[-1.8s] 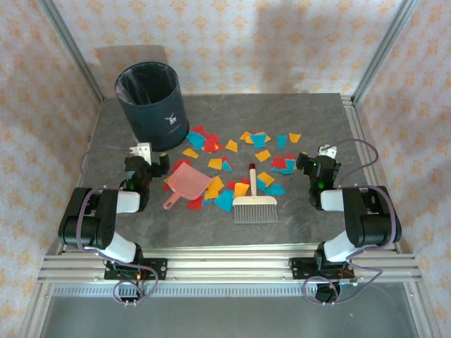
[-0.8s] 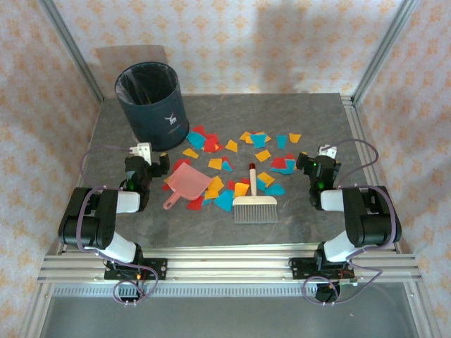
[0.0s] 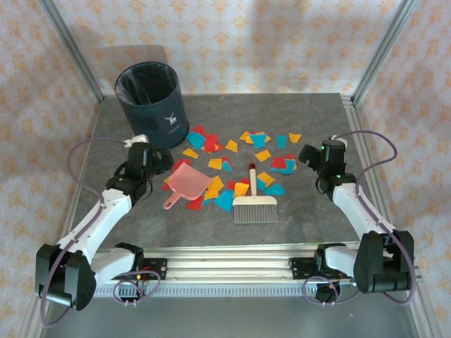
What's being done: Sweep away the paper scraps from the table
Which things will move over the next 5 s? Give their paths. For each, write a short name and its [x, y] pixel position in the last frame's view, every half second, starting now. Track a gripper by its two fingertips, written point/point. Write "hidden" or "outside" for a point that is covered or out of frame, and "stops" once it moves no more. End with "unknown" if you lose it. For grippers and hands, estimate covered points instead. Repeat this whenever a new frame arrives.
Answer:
cream hand brush: [254, 203] [254, 203] [254, 203] [254, 203] [254, 203] [253, 203] [249, 199] [241, 184] [243, 183] stops
robot's left gripper: [139, 161]/[164, 153] [194, 174]/[214, 172] [238, 177]/[250, 178] [248, 184]/[255, 185] [250, 187]/[257, 188] [251, 189]/[256, 190] [254, 182]/[259, 183] [241, 164]/[245, 167] [248, 165]/[251, 169] [248, 167]/[251, 171] [252, 164]/[255, 168]
robot's right gripper: [309, 151]/[331, 162] [299, 164]/[322, 174] [301, 168]/[324, 178] [302, 170]/[325, 180] [302, 170]/[325, 180] [301, 171]/[324, 181] [300, 168]/[323, 179] [285, 157]/[301, 166] [267, 154]/[276, 158] [257, 153]/[265, 155] [256, 154]/[265, 157]

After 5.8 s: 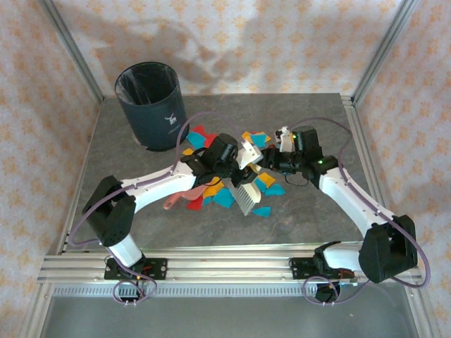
cream hand brush: [247, 185] [247, 185] [259, 180] [271, 175] [279, 172] [281, 172] [283, 172] [290, 176] stops
pink dustpan: [187, 184] [187, 184] [187, 184] [187, 184] [190, 182] [195, 177] [200, 172] [223, 177] stops
robot's left gripper: [255, 169]/[257, 173] [255, 169]/[258, 174] [229, 158]/[240, 167] [197, 178]/[208, 184] [200, 187]/[207, 191] [202, 191]/[203, 191] [214, 177]/[215, 178] [237, 186]/[238, 187] [234, 181]/[241, 189] [205, 175]/[218, 185] [204, 181]/[215, 191]
robot's right gripper: [255, 159]/[262, 160] [257, 161]/[260, 161] [274, 152]/[278, 153] [289, 150]/[292, 152] [291, 151]/[295, 153] [292, 153]/[295, 155] [296, 152]/[300, 153] [303, 156]/[307, 157] stops

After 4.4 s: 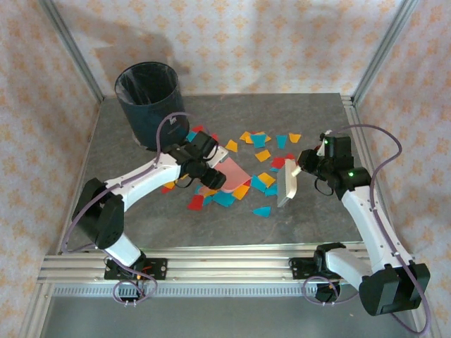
cream hand brush: [291, 178] [291, 178] [291, 178] [288, 179] [281, 180] [268, 187] [264, 187] [278, 177] [298, 178] [293, 183] [288, 188]
pink dustpan: [226, 176] [226, 175] [227, 175] [227, 175] [225, 173] [220, 176] [218, 181] [230, 194] [237, 201] [241, 201] [244, 200]
orange paper scrap: [241, 190] [241, 190] [241, 190] [241, 190] [241, 190] [241, 190] [240, 189] [252, 175] stops
robot's left gripper: [208, 172]/[221, 181] [204, 180]/[216, 190] [205, 185]/[214, 193] [206, 189]/[211, 194] [202, 187]/[206, 190] [194, 191]/[198, 194] [192, 195]/[195, 199] [202, 203]/[204, 207] [209, 207]/[211, 212] [215, 207]/[217, 211] [219, 206]/[221, 211]
robot's right gripper: [303, 158]/[307, 159] [303, 158]/[307, 160] [303, 158]/[307, 160] [303, 158]/[307, 160] [297, 158]/[301, 160] [272, 168]/[275, 169] [271, 167]/[275, 167] [285, 160]/[290, 160] [303, 163]/[308, 163] [301, 170]/[306, 169] [291, 171]/[295, 171]

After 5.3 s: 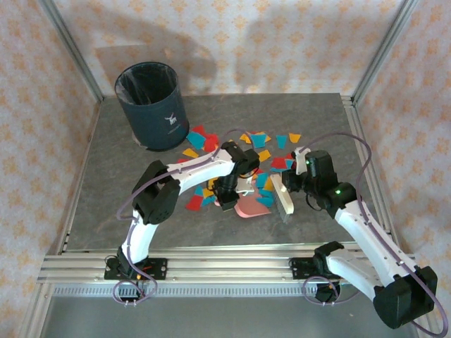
cream hand brush: [285, 191] [288, 188] [291, 186] [288, 180] [282, 180] [280, 185] [299, 172] [310, 165] [299, 167] [293, 175] [295, 177]
pink dustpan: [247, 199] [247, 199] [247, 198] [248, 197] [248, 196] [249, 195] [254, 190] [259, 186] stops
red paper scrap: [278, 163] [278, 163] [278, 163] hidden hidden [277, 163] [277, 163] [277, 163] [276, 164] [270, 168] [265, 171]
blue paper scrap: [267, 193] [263, 194] [259, 194] [258, 194] [257, 196] [256, 199] [261, 195] [266, 190] stops
blue paper scrap: [285, 168] [285, 168] [285, 168] hidden hidden hidden [284, 168] [284, 168] [282, 170] [271, 178] [263, 183]
robot's left gripper: [222, 204]/[224, 208] [222, 204]/[225, 209] [222, 204]/[224, 208] [222, 203]/[224, 207] [222, 203]/[224, 207] [223, 202]/[225, 206] [229, 197]/[232, 201] [235, 194]/[238, 198] stops
robot's right gripper: [285, 174]/[289, 173] [283, 175]/[287, 174] [289, 170]/[294, 169] [287, 159]/[292, 158] [278, 162]/[283, 160] [275, 171]/[279, 169] [300, 156]/[305, 155] [311, 147]/[316, 147] [293, 148]/[298, 147] [282, 162]/[287, 160] [290, 165]/[294, 163]

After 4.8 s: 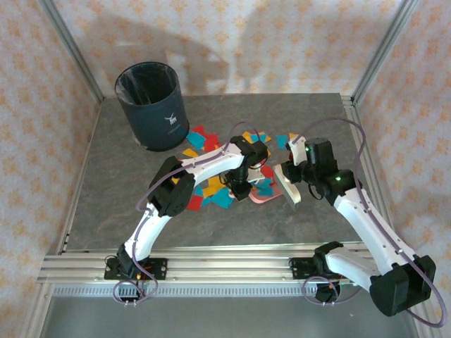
cream hand brush: [289, 180] [304, 173] [296, 167] [289, 171] [283, 177] [283, 180] [297, 173] [303, 170] [302, 170] [301, 172] [301, 175]
pink dustpan: [260, 185] [256, 187] [256, 190] [256, 190] [256, 190] [257, 190] [258, 187] [255, 159] [240, 125] [218, 95] [194, 75]
red paper scrap: [266, 171] [264, 172] [264, 174] [263, 175] [261, 176] [263, 181] [266, 180] [262, 150] [247, 112] [225, 81] [198, 61]
blue paper scrap: [265, 190] [261, 192] [261, 194] [261, 195] [260, 195] [259, 194] [259, 192] [255, 164] [240, 129] [218, 100] [194, 80]
blue paper scrap: [264, 183] [261, 184] [261, 186] [260, 188] [259, 189] [258, 189] [258, 189] [255, 161] [240, 126] [219, 97] [195, 77]
robot's left gripper: [236, 195]/[238, 199] [232, 196]/[235, 199] [232, 199]/[235, 203] [232, 200]/[235, 203] [232, 200]/[235, 203] [232, 200]/[235, 203] [233, 199]/[236, 203] [233, 178]/[237, 181] [222, 149]/[226, 151] [209, 120]/[213, 121] [190, 104]/[194, 104]
robot's right gripper: [285, 165]/[289, 163] [301, 157]/[307, 156] [295, 151]/[300, 150] [281, 154]/[285, 152] [274, 162]/[278, 160] [280, 165]/[284, 163] [295, 158]/[300, 157] [306, 155]/[311, 155] [303, 156]/[309, 156] [302, 158]/[307, 158] [302, 160]/[307, 159]

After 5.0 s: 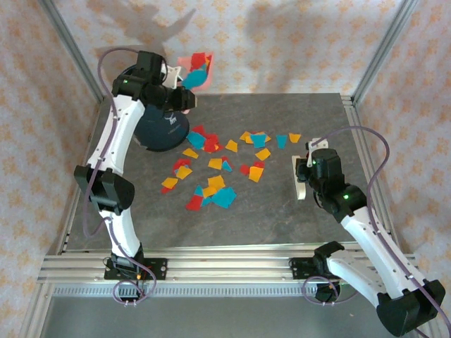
cream hand brush: [301, 175] [301, 176] [300, 177] [300, 177] [299, 178] [299, 179] [297, 179] [285, 177] [251, 180] [222, 191] [207, 192]
pink dustpan: [194, 75] [182, 73] [170, 70] [163, 62] [160, 59] [157, 61] [158, 63] [165, 70] [163, 107] [157, 130] [158, 133]
red paper scrap: [198, 61] [179, 63] [160, 65] [152, 59] [152, 57] [149, 59] hidden hidden hidden hidden hidden
blue paper scrap: [194, 80] [181, 75] [168, 70] [158, 66] [153, 67] [151, 67] hidden hidden hidden hidden hidden
blue paper scrap: [195, 77] [182, 73] [168, 69] [158, 65] [153, 67] hidden hidden hidden hidden hidden hidden
robot's left gripper: [190, 105]/[195, 104] [181, 95]/[184, 93] [177, 96]/[179, 92] [174, 88]/[175, 83] [174, 82]/[174, 77] [173, 80]/[170, 75] [173, 81]/[171, 77] [179, 95]/[180, 91] [167, 137]/[172, 136] [153, 160]/[158, 160] [151, 164]/[157, 164]
robot's right gripper: [302, 160]/[307, 159] [301, 161]/[306, 160] [301, 161]/[306, 161] [301, 161]/[306, 161] [301, 163]/[306, 162] [300, 164]/[305, 164] [299, 164]/[304, 164] [290, 159]/[295, 160] [261, 157]/[264, 157] [225, 170]/[228, 170] [213, 170]/[216, 170]

